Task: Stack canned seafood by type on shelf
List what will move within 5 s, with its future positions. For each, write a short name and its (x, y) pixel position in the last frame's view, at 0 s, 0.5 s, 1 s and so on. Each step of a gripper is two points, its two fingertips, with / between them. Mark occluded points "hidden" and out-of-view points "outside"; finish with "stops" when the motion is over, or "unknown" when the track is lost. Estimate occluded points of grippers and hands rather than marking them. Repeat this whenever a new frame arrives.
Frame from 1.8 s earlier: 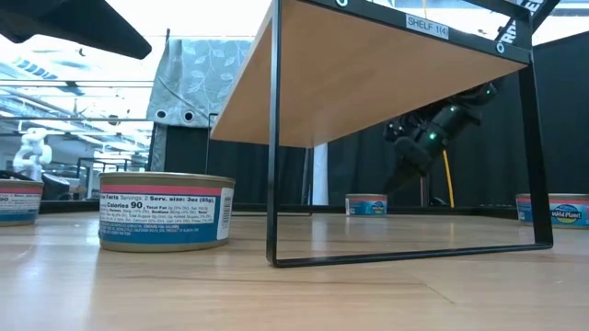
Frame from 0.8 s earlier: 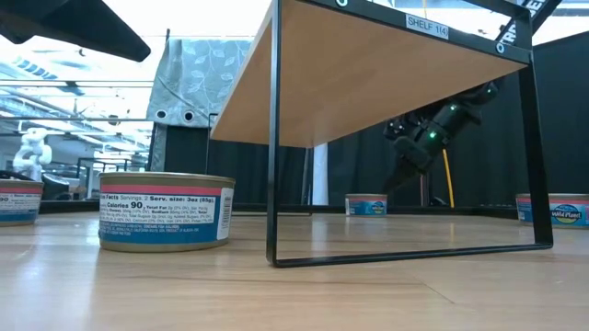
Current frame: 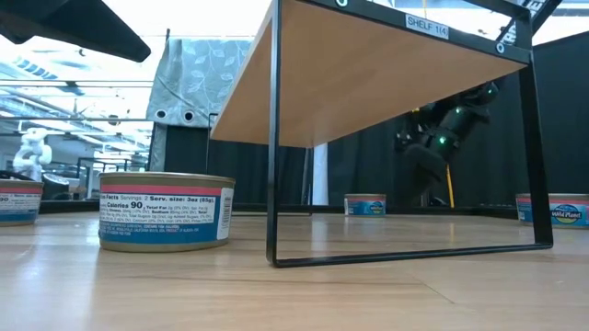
pink and blue seafood can: (364, 205) (363, 205) (378, 199) (387, 196) (388, 196) (389, 196) (392, 195) (397, 193) (417, 137) (445, 44) (440, 5)
robot's left gripper: (146, 54)/outside (147, 55)/outside (147, 55)/outside (145, 57)/outside (162, 64)/(168, 11) (138, 52)/outside (119, 43)/outside (115, 40)/outside (113, 53)/outside (106, 57)/outside (109, 55)/outside
robot's right gripper: (402, 208)/(402, 208) (381, 198)/(381, 198) (398, 215)/(398, 215) (428, 210)/(428, 210) (394, 150)/(390, 144) (397, 168)/(382, 161) (391, 189)/(370, 179) (401, 207)/(386, 203) (420, 173)/(412, 174) (445, 62)/(439, 77) outside/(429, 17)

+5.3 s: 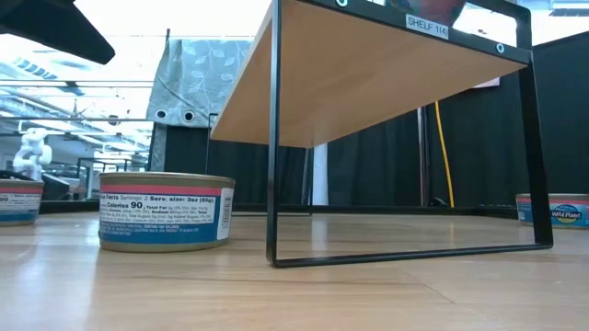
pink and blue seafood can: (426, 4) (405, 3) (389, 3) (397, 2) (406, 2) (411, 4) hidden (389, 2) (385, 6) (385, 9) (390, 10)
robot's left gripper: (107, 56)/outside (97, 51)/outside (95, 51)/outside (95, 47)/outside (89, 51)/outside (98, 54)/outside (98, 54)/outside (91, 57)/outside (90, 57)/outside (82, 58)/outside (104, 48)/outside
robot's right gripper: outside/(407, 17) outside/(370, 17) (365, 3)/(363, 47) outside/(365, 19) outside/(376, 38) (396, 16)/(384, 39) outside outside/(377, 8) outside/(379, 45) (389, 7)/(379, 60) (425, 4)/(410, 52)

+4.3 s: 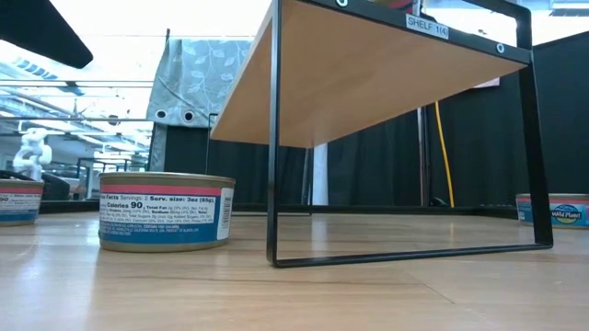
pink and blue seafood can: (383, 9) (388, 10) (394, 11) stops
pink and blue seafood can: (166, 211) (166, 211) (166, 211) (166, 211) (172, 211) (174, 211) (180, 211) (180, 211) (164, 212) (136, 212) (109, 212)
robot's left gripper: (84, 60)/outside (92, 53)/outside (116, 111)/(102, 95) (107, 156)/(107, 156) (104, 175)/(104, 175) (107, 164)/(106, 164) (114, 177)/(114, 177) (139, 153)/(139, 153) (112, 177)/(112, 177) (59, 171)/(59, 171) (18, 156)/(18, 156)
robot's right gripper: outside/(373, 53) outside/(382, 48) (461, 13)/(452, 32) (462, 36)/(459, 39) stops

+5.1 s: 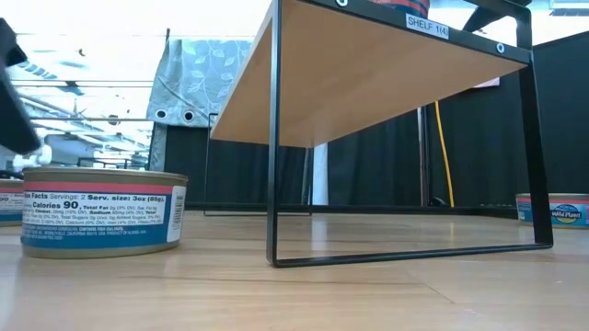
pink and blue seafood can: (103, 212) (64, 199) (25, 186) (4, 177) (2, 175) (2, 175) (2, 175) (4, 175) (32, 129) hidden hidden
robot's left gripper: (34, 151)/(34, 151) (33, 166)/(32, 166) outside outside outside (71, 34)/outside (97, 77)/outside (91, 155)/outside (60, 161)/outside outside outside
robot's right gripper: (465, 39)/(463, 41) (466, 39)/(464, 41) (466, 39)/(464, 41) (466, 39)/(464, 41) (467, 36)/(464, 38) (480, 27)/(475, 31) (484, 27)/(479, 32) (484, 27)/(479, 31) (478, 14)/(471, 18) outside outside

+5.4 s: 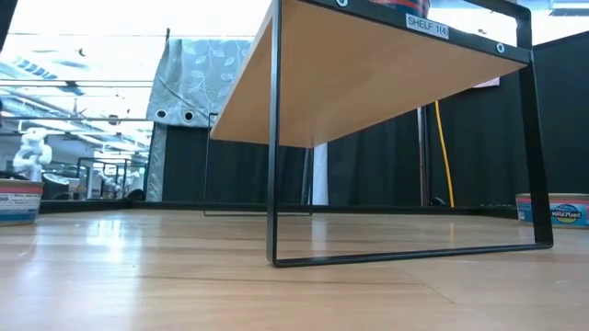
robot's right gripper: outside outside outside outside outside outside outside (409, 7)/outside (395, 29)/outside (408, 18)/outside outside

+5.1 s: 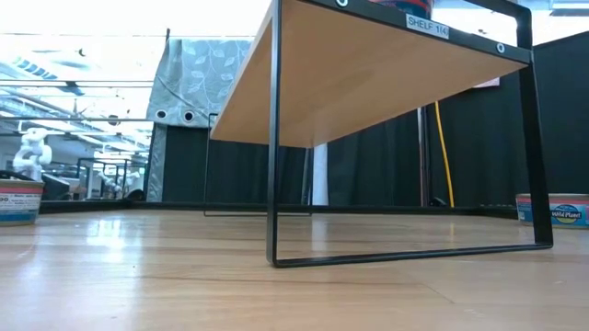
pink and blue seafood can: (6, 202) (6, 202) (6, 202) (5, 202) (4, 202) (3, 202) (1, 202) (0, 202) (3, 202) (16, 203) (38, 205)
robot's left gripper: outside outside outside outside outside (23, 168)/(23, 168) (1, 180)/(1, 180) outside outside (8, 194)/(8, 194) (37, 184)/(37, 184)
robot's right gripper: outside (427, 11)/outside outside outside outside stops

